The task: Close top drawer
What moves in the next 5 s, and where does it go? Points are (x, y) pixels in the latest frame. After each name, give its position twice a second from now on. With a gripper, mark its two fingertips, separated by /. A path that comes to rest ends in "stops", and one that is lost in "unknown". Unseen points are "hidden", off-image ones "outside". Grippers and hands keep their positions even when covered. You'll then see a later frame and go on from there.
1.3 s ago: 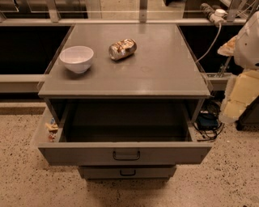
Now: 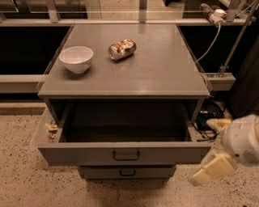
gray drawer with black handle: (125, 132) (125, 132) (125, 132) (125, 132) (125, 132) (125, 131) (125, 125) (125, 120) (126, 116) (126, 111) (126, 108)
robot gripper with yellow fingers: (191, 182)/(208, 123) (186, 169)/(198, 138) (186, 168)/(192, 154) (186, 179)/(188, 175) (177, 179)/(179, 176) (168, 165)/(169, 162) (164, 155)/(166, 152) (159, 147)/(160, 145) (153, 138)/(155, 136) (151, 132)/(152, 130) (148, 127)/(150, 125)

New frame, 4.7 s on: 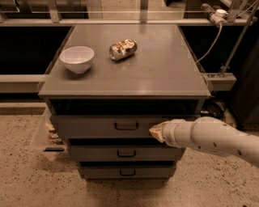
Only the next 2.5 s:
robot gripper with yellow fingers: (149, 130)/(151, 128) (147, 126)/(149, 124) (144, 124)/(146, 121) (155, 130)/(157, 127) (156, 135)/(164, 126) (153, 139)/(167, 123)

